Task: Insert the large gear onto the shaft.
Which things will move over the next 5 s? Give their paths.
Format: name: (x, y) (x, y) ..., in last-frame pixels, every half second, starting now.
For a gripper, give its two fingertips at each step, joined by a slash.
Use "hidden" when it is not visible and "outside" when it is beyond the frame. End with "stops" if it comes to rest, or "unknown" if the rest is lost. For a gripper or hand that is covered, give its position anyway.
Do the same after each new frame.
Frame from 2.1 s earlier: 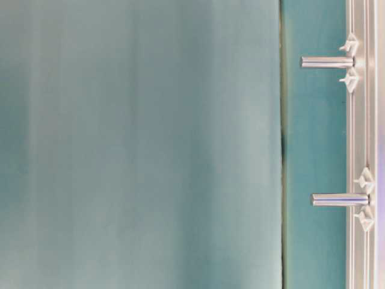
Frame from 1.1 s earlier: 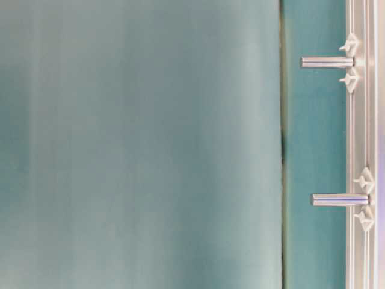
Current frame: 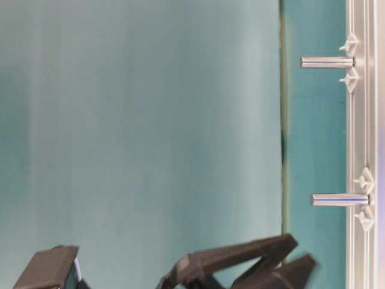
black robot gripper: (294, 241)/(314, 262) (340, 209)/(377, 238) (380, 210)/(384, 242) outside outside outside outside outside outside outside (285, 102)/(338, 128)

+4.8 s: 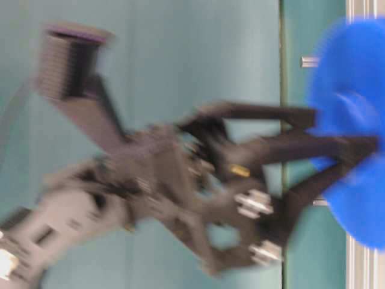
large blue gear: (367, 134) (288, 93) (289, 74) (306, 61) (303, 62) (301, 62) (298, 63) (296, 63) (299, 63) (303, 63) (340, 63)
black robot gripper: (315, 117)/(377, 144) (245, 82)/(287, 106) (250, 62)/(288, 87) (268, 46)/(306, 71) (267, 45)/(300, 68) (265, 43)/(294, 66) (263, 41)/(288, 63) (263, 42)/(285, 61) (276, 42)/(291, 54) (282, 48)/(295, 53) (299, 79)/(303, 80)

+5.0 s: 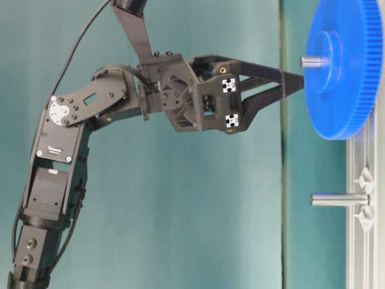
black robot gripper: (301, 81)/(304, 82) (276, 84)/(279, 85) (235, 119)/(251, 124) (178, 189)/(190, 198) (145, 242)/(153, 250) (126, 277)/(131, 281) outside outside outside outside outside

